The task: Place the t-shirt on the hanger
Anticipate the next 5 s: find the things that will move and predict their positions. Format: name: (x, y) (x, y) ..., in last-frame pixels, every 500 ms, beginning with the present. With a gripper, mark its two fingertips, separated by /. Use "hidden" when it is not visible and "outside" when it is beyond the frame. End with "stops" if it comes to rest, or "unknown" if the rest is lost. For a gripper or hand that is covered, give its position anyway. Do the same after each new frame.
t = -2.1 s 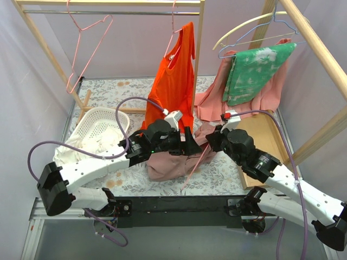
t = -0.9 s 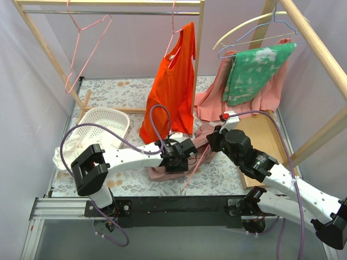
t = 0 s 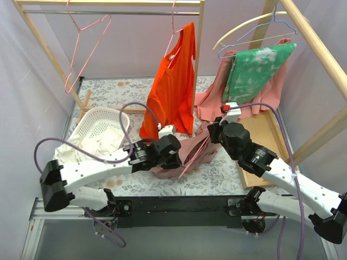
dusty pink t-shirt: (185, 152) (190, 151) (189, 150) (187, 149) (184, 149) (188, 148) (183, 155) (186, 148) (179, 160) (177, 166) (177, 161)
pink wire hanger: (200, 147) (197, 139) (198, 133) (197, 124) (194, 119) (195, 123) (188, 124) (187, 111) (188, 118) (185, 134) (186, 132)
robot's left gripper: (180, 163)/(181, 163) (172, 165)/(173, 165) (172, 162)/(173, 162) (182, 144)/(183, 143) (173, 136)/(175, 136) (172, 152)/(173, 152) (170, 145)/(172, 146) (158, 138)/(171, 140) (156, 134)/(166, 137) (171, 152)/(183, 154) (170, 153)/(181, 156)
robot's right gripper: (210, 125)/(210, 125) (213, 112)/(213, 112) (218, 110)/(218, 110) (203, 101)/(203, 101) (206, 100)/(206, 100) (208, 95)/(208, 95) (186, 106)/(186, 106) (184, 89)/(184, 89) (189, 102)/(189, 102) (187, 111)/(187, 111) (189, 111)/(189, 111)

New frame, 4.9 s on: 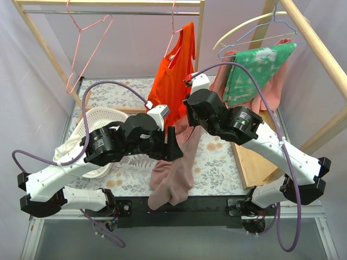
dusty pink t-shirt: (177, 161) (178, 161) (177, 159) (173, 161) (167, 164) (161, 161) (154, 161) (149, 163) (145, 158) (138, 155) (128, 141)
pink wire hanger: (186, 132) (185, 131) (184, 131) (179, 132) (169, 132) (154, 132) (142, 132) (133, 133) (126, 129) (119, 123) (104, 108)
orange t-shirt: (172, 88) (172, 88) (171, 88) (171, 88) (171, 89) (170, 90) (171, 90) (174, 86) (176, 79) stops
robot's left gripper: (170, 152)/(182, 154) (172, 156)/(180, 159) (175, 160)/(180, 162) (167, 159)/(169, 160) (153, 164)/(155, 165) (139, 169)/(141, 170) (128, 171)/(130, 172) (120, 171)/(122, 172) (115, 167)/(117, 168) (101, 162)/(102, 163) (87, 146)/(89, 146)
robot's right gripper: (189, 111)/(189, 111) (189, 111)/(189, 111) (190, 108)/(190, 108) (183, 111)/(183, 111) (173, 121)/(191, 112) (171, 97)/(191, 92) (148, 84)/(169, 81) (162, 100)/(180, 98) (186, 100)/(203, 100) (196, 96)/(213, 96) (198, 96)/(215, 96)

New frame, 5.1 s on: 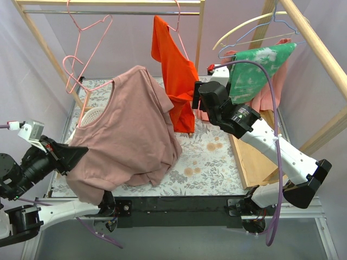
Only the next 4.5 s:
dusty pink t-shirt: (125, 136) (129, 127) (149, 118) (146, 105) (144, 93) (146, 92) (143, 95) (141, 94) (141, 93) (140, 91)
pink wire hanger: (99, 103) (114, 83) (150, 72) (143, 54) (135, 44) (135, 42) (133, 47) stops
orange t-shirt: (176, 76) (176, 84) (178, 84) (180, 83) (179, 83) (179, 83) (178, 82) (177, 83) (177, 86) (176, 87)
robot's left gripper: (87, 146)/(89, 146) (103, 122)/(106, 122) (138, 105)/(140, 106) (133, 86)/(136, 87) (128, 77)/(131, 77) (128, 70)/(131, 70) (118, 78)/(137, 76) (110, 66)/(135, 63) (156, 125)/(178, 127) (147, 163)/(168, 162)
robot's right gripper: (198, 96)/(215, 96) (200, 98)/(218, 98) (200, 102)/(218, 101) (198, 104)/(216, 103) (198, 105)/(215, 104) (198, 107)/(215, 106) (196, 109)/(214, 107) (197, 110)/(216, 108) (203, 130)/(221, 128) (203, 149)/(221, 149)

